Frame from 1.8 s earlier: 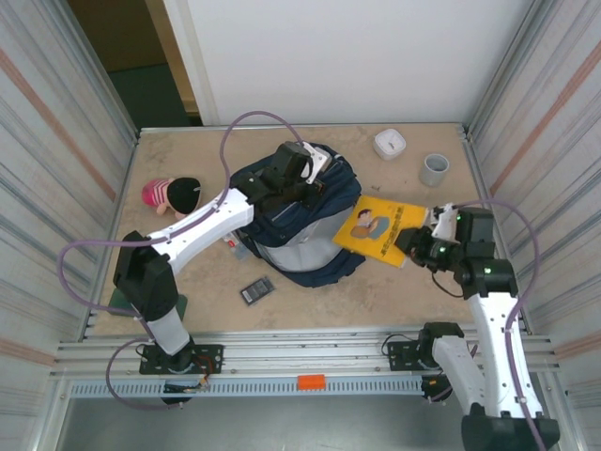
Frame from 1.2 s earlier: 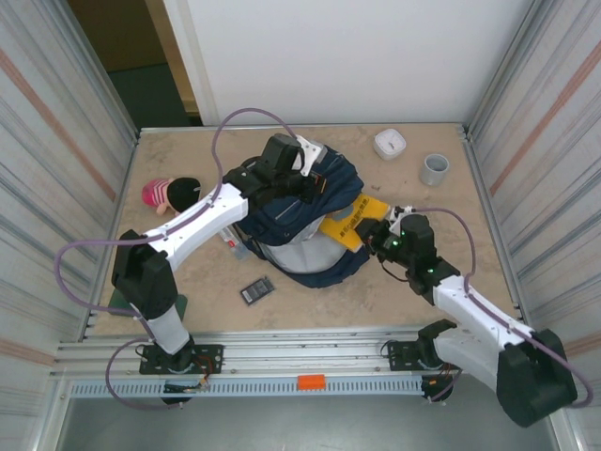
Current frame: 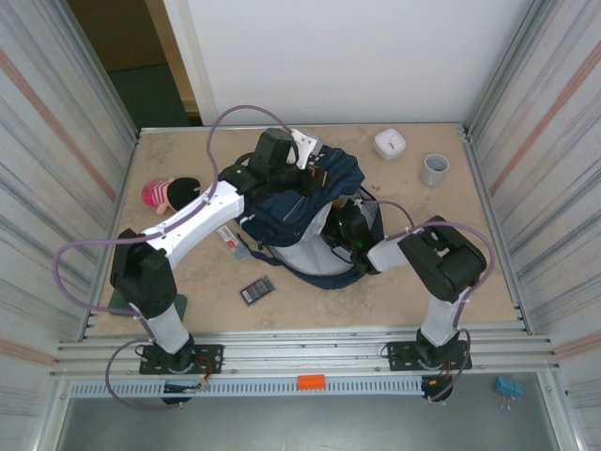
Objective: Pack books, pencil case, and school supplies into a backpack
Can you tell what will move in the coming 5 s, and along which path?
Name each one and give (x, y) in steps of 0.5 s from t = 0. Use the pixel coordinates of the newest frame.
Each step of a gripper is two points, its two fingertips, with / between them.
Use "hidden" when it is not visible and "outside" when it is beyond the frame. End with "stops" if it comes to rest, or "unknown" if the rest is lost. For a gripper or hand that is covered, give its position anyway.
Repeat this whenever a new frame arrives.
navy blue backpack: (309, 216) (307, 216) (306, 214) (304, 213) (302, 210) (302, 203) (303, 199) (303, 199) (305, 199) (304, 201) (304, 207)
robot's left gripper: (323, 172)/(324, 173) (320, 174)/(321, 174) (314, 188)/(327, 195) (271, 196)/(289, 199) (251, 222)/(269, 221) (247, 226)/(264, 224) (249, 236)/(265, 237) (260, 234)/(273, 239) (274, 231)/(276, 233) (286, 239)/(286, 240) (302, 257)/(302, 257)
robot's right gripper: (312, 210)/(319, 221) (330, 220)/(340, 232) (352, 214)/(367, 217) (313, 255)/(332, 238) (316, 274)/(323, 260) (331, 235)/(332, 234) (339, 227)/(340, 226) (339, 227)/(340, 226) (346, 223)/(347, 222) (344, 228)/(345, 227) (323, 234)/(338, 225)

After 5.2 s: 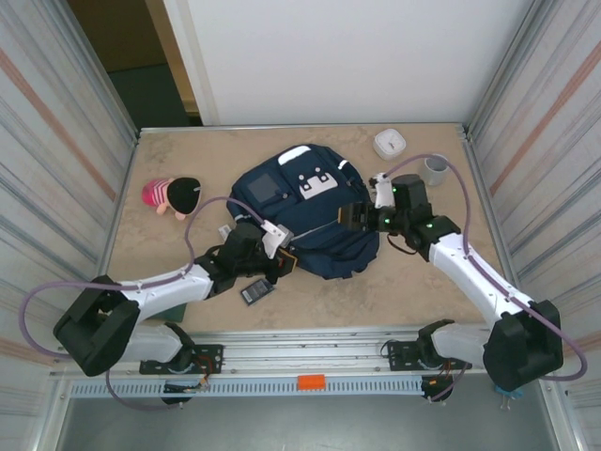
robot's left gripper: (296, 258)/(297, 259) (292, 266)/(293, 267) (304, 277)/(305, 277) (314, 277)/(323, 290) (272, 250)/(289, 277) (266, 248)/(284, 273) (277, 248)/(291, 274) (289, 250)/(296, 279) (295, 249)/(300, 277) (309, 263)/(310, 268) (316, 268)/(316, 269)
robot's right gripper: (340, 214)/(360, 214) (349, 241)/(362, 249) (348, 245)/(355, 251) (345, 241)/(355, 247) (338, 245)/(352, 245) (326, 259)/(339, 260) (356, 242)/(367, 248) (358, 242)/(370, 245) (349, 258)/(362, 260) (351, 268)/(366, 270) (341, 279)/(357, 277)

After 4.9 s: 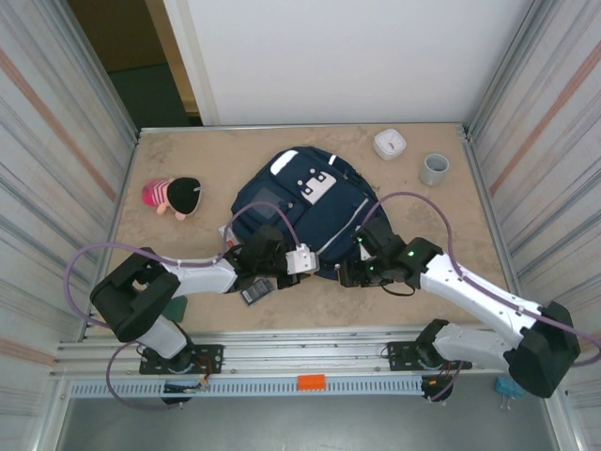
robot's left gripper: (315, 268)/(315, 268) (318, 270)/(318, 270) (316, 268)/(317, 269) (316, 267)/(316, 268) (313, 268)/(313, 269) (311, 267)/(311, 267) (308, 262)/(308, 263) (290, 241)/(304, 258) (271, 253)/(289, 245) (293, 269)/(302, 261) (283, 250)/(283, 250)
robot's right gripper: (344, 278)/(361, 276) (333, 269)/(348, 268) (342, 265)/(346, 264) (344, 264)/(351, 263) (340, 267)/(348, 266) (345, 267)/(349, 266) (361, 260)/(363, 260) (356, 268)/(357, 268) (347, 271)/(348, 270) (342, 272)/(343, 271) (328, 280)/(329, 280)

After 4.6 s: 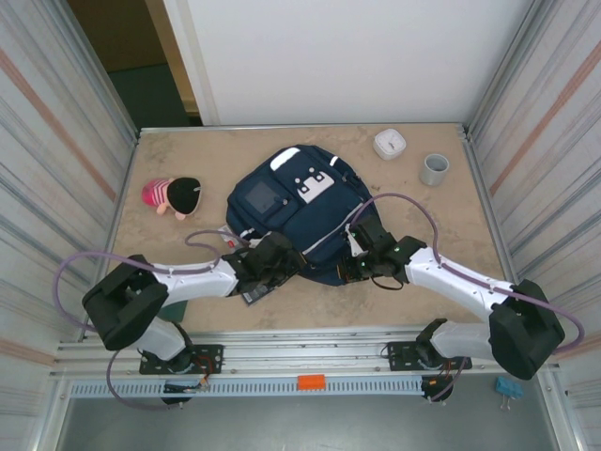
navy blue backpack: (303, 213) (302, 211) (301, 208) (300, 207) (298, 207) (294, 208) (295, 210) (295, 211) (295, 215) (296, 223) (302, 231)
robot's left gripper: (295, 268)/(302, 261) (278, 245)/(279, 244) (259, 233)/(267, 227) (272, 257)/(282, 248) (267, 247)/(267, 247) (240, 245)/(251, 237) (271, 242)/(290, 262) (304, 240)/(307, 246) (291, 241)/(292, 243) (293, 249)/(294, 250) (327, 238)/(335, 262)
robot's right gripper: (342, 272)/(343, 272) (320, 280)/(321, 280) (292, 271)/(292, 271) (289, 269)/(290, 269) (308, 263)/(309, 263) (328, 255)/(328, 255) (328, 253)/(328, 253) (328, 251)/(328, 251) (360, 230)/(361, 231) (362, 223)/(366, 225) (379, 212)/(395, 216)

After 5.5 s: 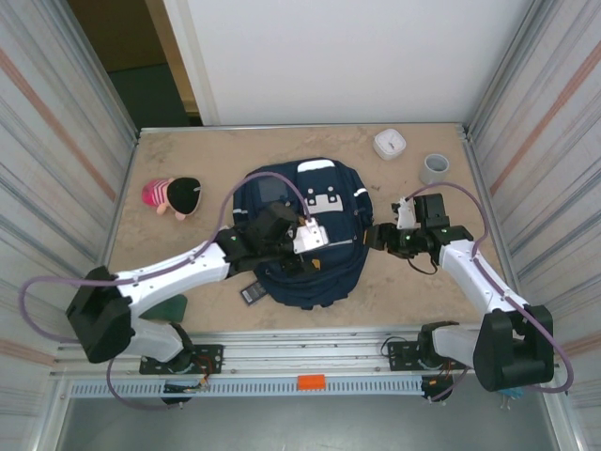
navy blue backpack: (301, 232) (299, 234) (296, 235) (294, 237) (293, 237) (292, 236) (292, 232) (294, 228) (294, 223) stops
robot's left gripper: (307, 228)/(317, 259) (323, 236)/(328, 261) (309, 232)/(310, 234) (299, 239)/(299, 240) (294, 235)/(294, 236) (293, 232)/(294, 233) (291, 227)/(291, 228) (293, 228)/(293, 229) (299, 222)/(300, 223) (307, 219)/(308, 220) (310, 217)/(311, 218)
robot's right gripper: (366, 240)/(380, 245) (365, 236)/(379, 240) (364, 221)/(375, 225) (352, 209)/(363, 211) (341, 215)/(351, 217) (342, 219)/(345, 220) (346, 221)/(347, 221) (349, 222)/(350, 222) (342, 222)/(343, 221) (323, 245)/(324, 244) (312, 250)/(322, 247)

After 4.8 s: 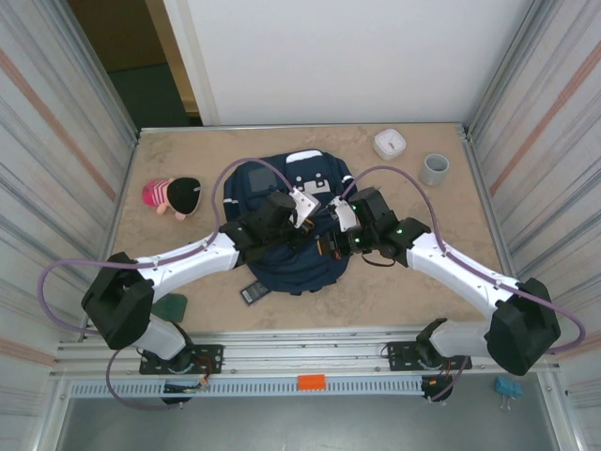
robot's left gripper: (308, 220)/(309, 220) (314, 225)/(314, 226) (314, 230)/(314, 231) (312, 226)/(313, 227) (314, 230)/(314, 231) (313, 228)/(320, 242) (290, 243)/(306, 246) (298, 263)/(315, 260) (311, 254)/(326, 253) (314, 254)/(324, 253) (312, 254)/(313, 254)
robot's right gripper: (318, 247)/(319, 247) (336, 232)/(347, 234) (333, 217)/(343, 227) (338, 215)/(348, 227) (323, 213)/(332, 226) (326, 219)/(328, 222) (321, 215)/(323, 218) (318, 213)/(320, 216) stops

